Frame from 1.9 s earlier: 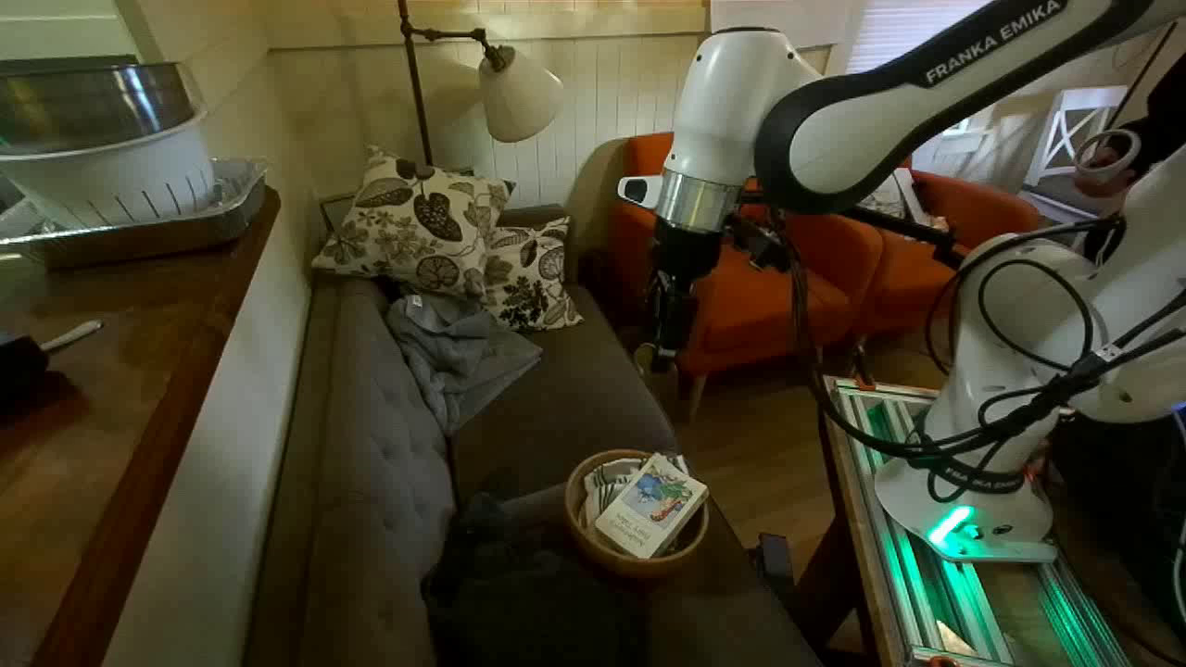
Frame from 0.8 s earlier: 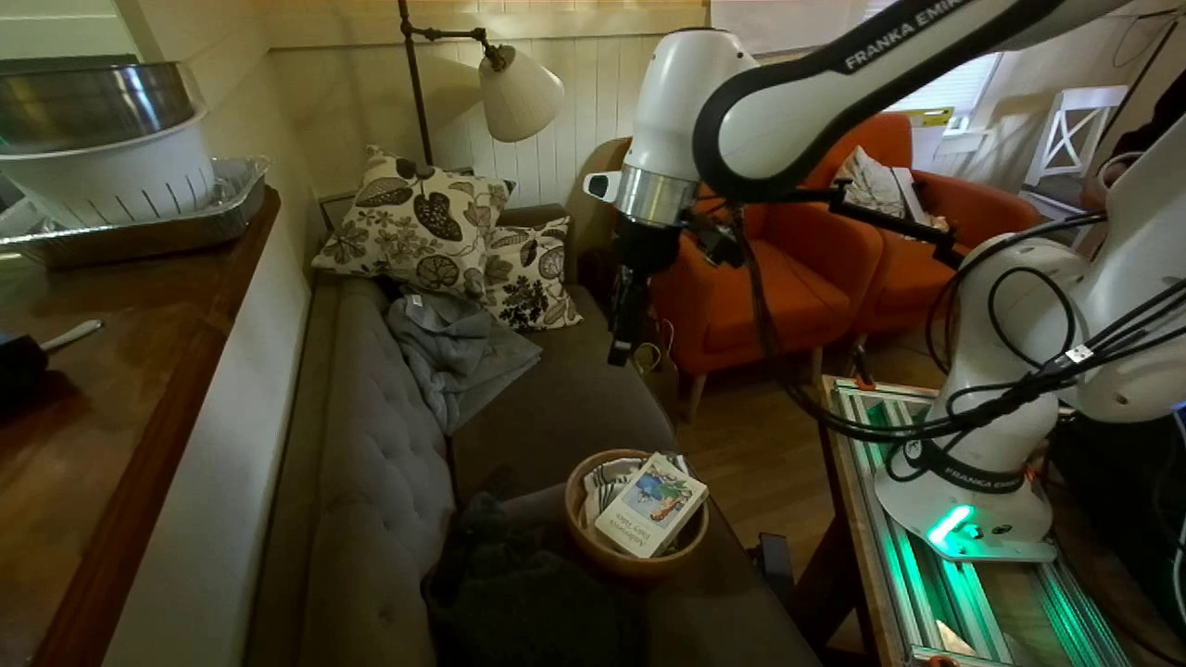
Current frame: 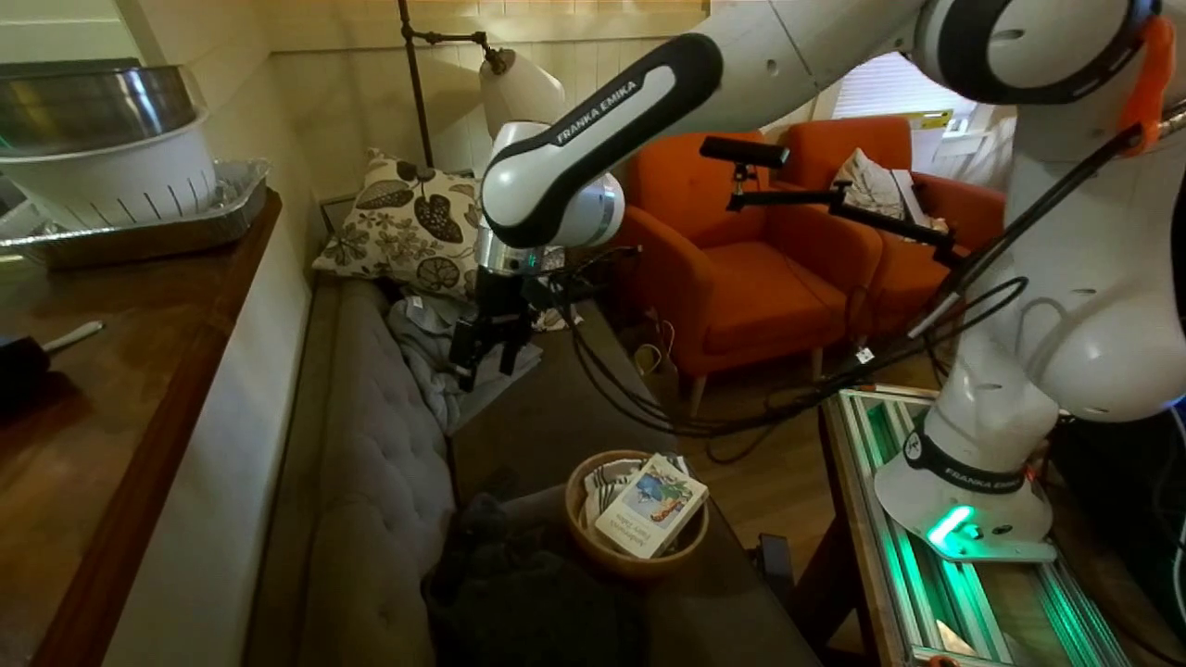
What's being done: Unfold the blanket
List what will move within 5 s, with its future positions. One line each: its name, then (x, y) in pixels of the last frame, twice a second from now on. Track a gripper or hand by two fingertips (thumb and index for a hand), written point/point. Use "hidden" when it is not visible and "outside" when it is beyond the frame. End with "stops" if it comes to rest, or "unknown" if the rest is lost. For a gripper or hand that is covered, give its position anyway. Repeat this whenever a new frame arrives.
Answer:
human hand: outside outside outside (1082, 130)/(1058, 146) (1109, 106)/(1087, 121) (1136, 81)/(1116, 96) (1135, 116)/(1109, 132) (1125, 152)/(1097, 165) (1106, 148)/(1080, 160) (1099, 110)/(1074, 127) (1123, 123)/(1097, 140)
gripper: (506, 372)/(469, 388) (508, 384)/(464, 395) (508, 392)/(464, 403) (481, 445)/(433, 456) (483, 489)/(432, 496) (489, 497)/(440, 501) (477, 502)/(428, 500) (491, 524)/(445, 520) (495, 519)/(451, 515) (497, 523)/(452, 520) (464, 526)/(423, 508)

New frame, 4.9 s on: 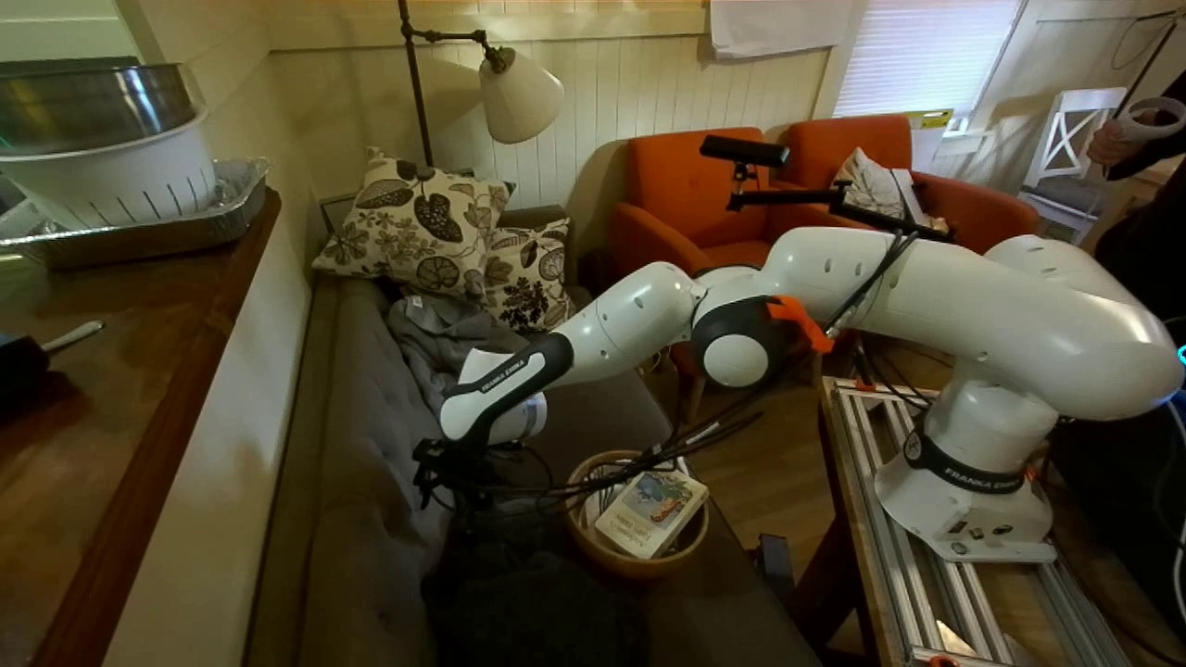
human hand: (1123, 124)/(1097, 141) (1123, 120)/(1096, 137) (1125, 137)/(1097, 152) (1127, 165)/(1100, 178) (1128, 171)/(1101, 183) (1128, 111)/(1099, 126) (1138, 33)/(1113, 48) (1178, 61)/(1166, 74) outside outside outside
gripper: (471, 520)/(429, 506) (474, 546)/(436, 525) (483, 551)/(446, 531) (477, 566)/(440, 545) (474, 572)/(447, 557) (470, 562)/(461, 557) (473, 525)/(472, 524) (475, 537)/(474, 537) (484, 607)/(483, 607) (506, 640)/(505, 641) (506, 626)/(490, 633)

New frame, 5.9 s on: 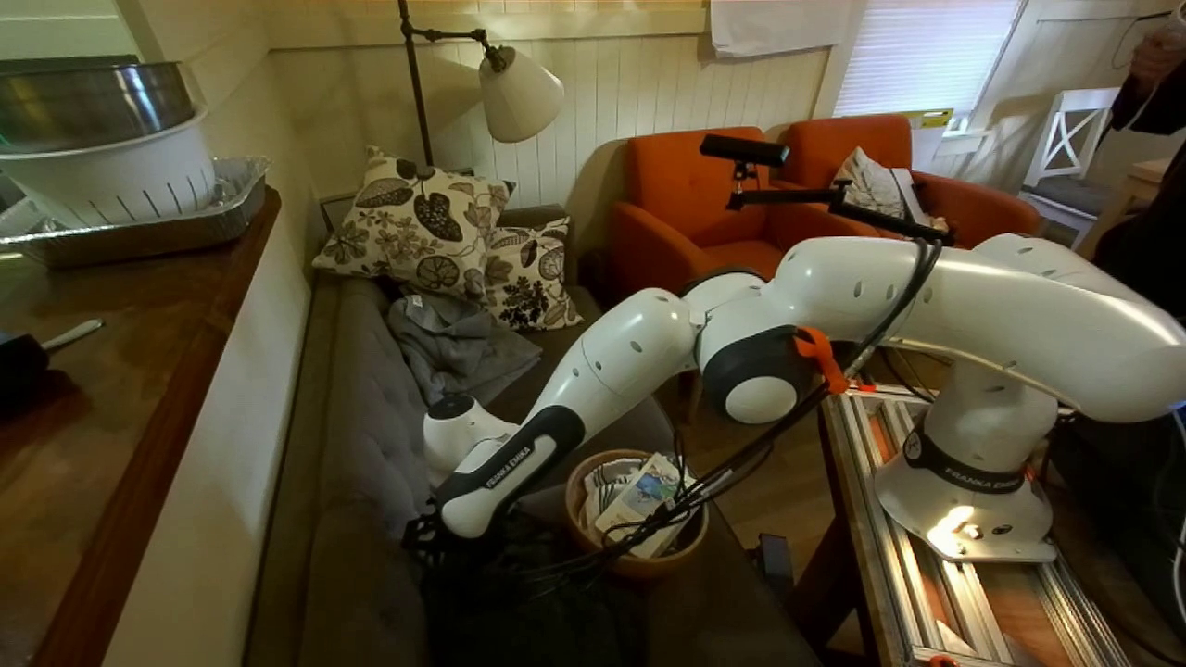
human hand: (1156, 35)/(1136, 52) (1137, 39)/(1113, 57) (1125, 115)/(1100, 129) (1132, 152)/(1105, 167) (1124, 168)/(1095, 182) (1114, 174)/(1086, 189) (1110, 207)/(1086, 221) (1111, 216)/(1088, 231) (1118, 181)/(1092, 196) (1126, 145)/(1097, 162) (1116, 140)/(1088, 155)
gripper: (488, 561)/(441, 558) (479, 537)/(434, 524) (456, 532)/(411, 514) (466, 555)/(420, 541) (475, 572)/(431, 559) (493, 560)/(455, 546) (483, 565)/(446, 547) (491, 562)/(453, 547) (491, 563)/(452, 548) (480, 582)/(436, 568) (482, 589)/(440, 575)

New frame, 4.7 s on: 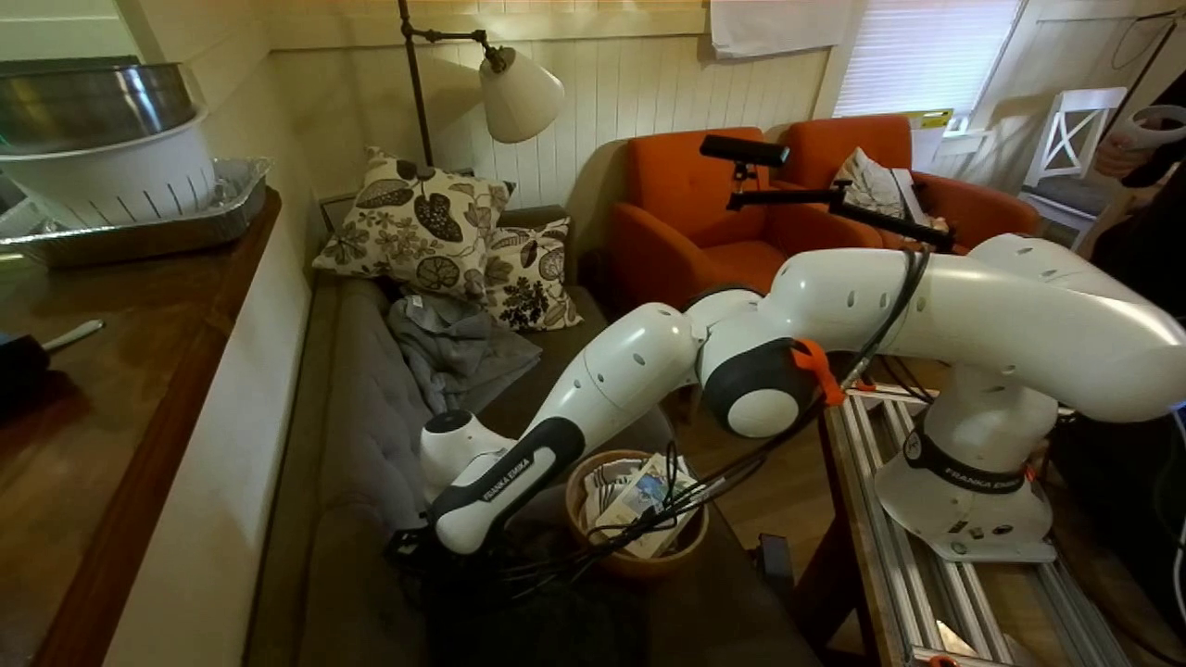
human hand: (1129, 133)/(1099, 150) (1109, 145)/(1080, 161) (1101, 158)/(1072, 176) (1101, 164)/(1071, 182) (1101, 165)/(1071, 182) (1101, 166)/(1071, 182) (1096, 188)/(1066, 206) (1125, 183)/(1102, 199) outside outside outside
gripper: (481, 589)/(437, 576) (481, 584)/(440, 568) (485, 578)/(456, 567) (484, 577)/(477, 574) (477, 580)/(465, 576) (473, 574)/(441, 559) (496, 571)/(455, 559) (513, 571)/(473, 564) (540, 576)/(498, 582) (574, 604)/(541, 627) (583, 611)/(574, 625)

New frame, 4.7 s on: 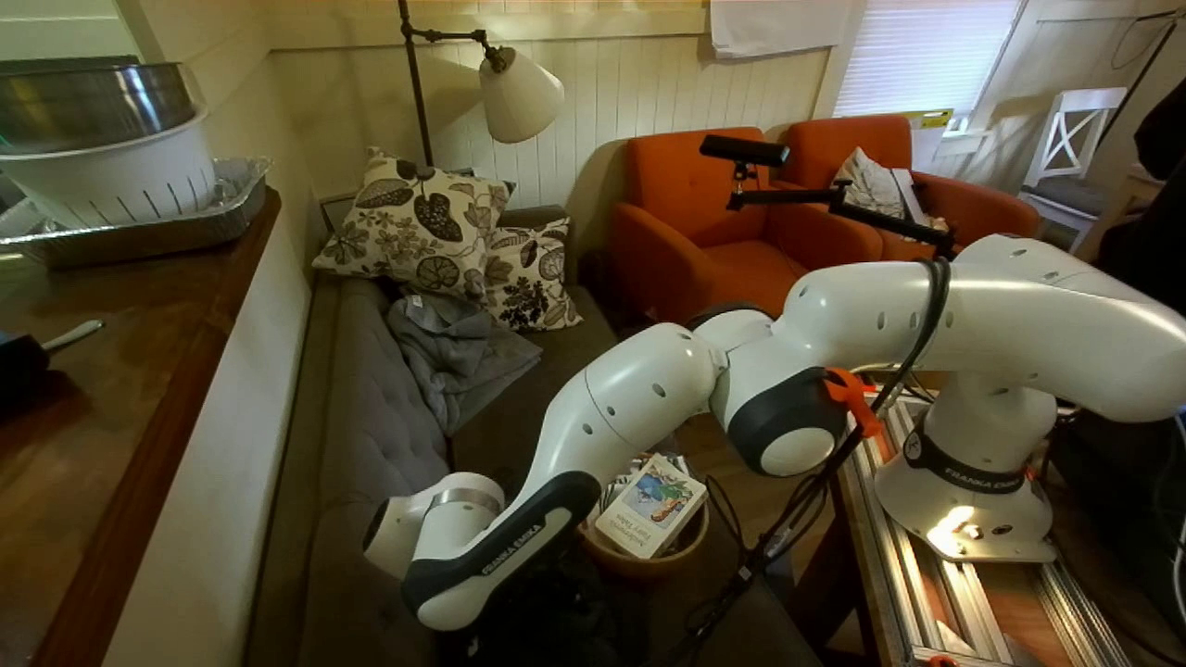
human hand: outside outside (1090, 75)/(1063, 90) (1158, 95)/(1136, 111) outside outside (1152, 5)/(1135, 16) (1076, 4)/(1053, 15) (1050, 36)/(1028, 51) (1066, 90)/(1045, 104) (1005, 113)/(983, 125)
gripper: (585, 604)/(563, 625) (574, 627)/(572, 630) (567, 630)/(565, 633) outside outside outside outside outside (565, 611)/(536, 657) (540, 592)/(511, 637) (474, 568)/(445, 618)

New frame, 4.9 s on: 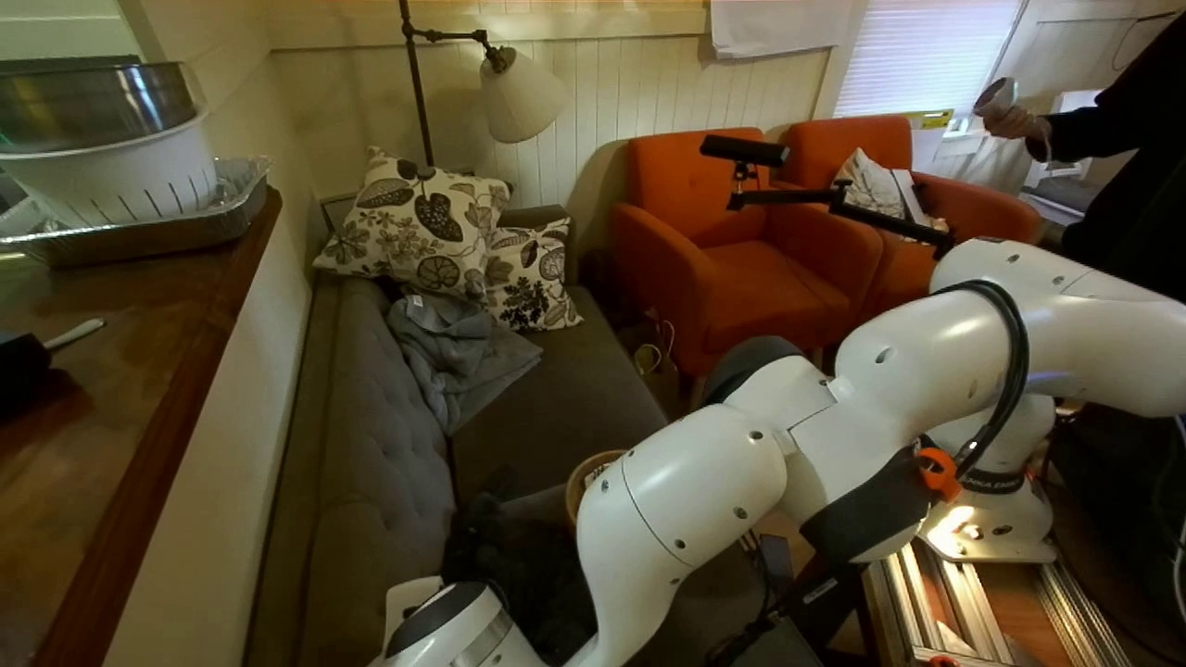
human hand: (1004, 109)/(982, 120) (1008, 121)/(984, 136) (1026, 121)/(1003, 136) (1045, 119)/(1024, 133) (1062, 75)/(1038, 90) (1098, 66)/(1074, 82) (1085, 60)/(1060, 76) (1079, 70)/(1053, 85) (1097, 114)/(1072, 132) (1096, 146)/(1069, 164) (1108, 161)/(1082, 178)
gripper: (482, 573)/(452, 622) (493, 519)/(472, 566) (464, 541)/(443, 592) (440, 554)/(426, 609) (461, 574)/(449, 630) (490, 568)/(468, 621) (473, 565)/(451, 618) (484, 541)/(460, 589) (483, 541)/(459, 589) (480, 535)/(461, 583) (466, 537)/(451, 586)

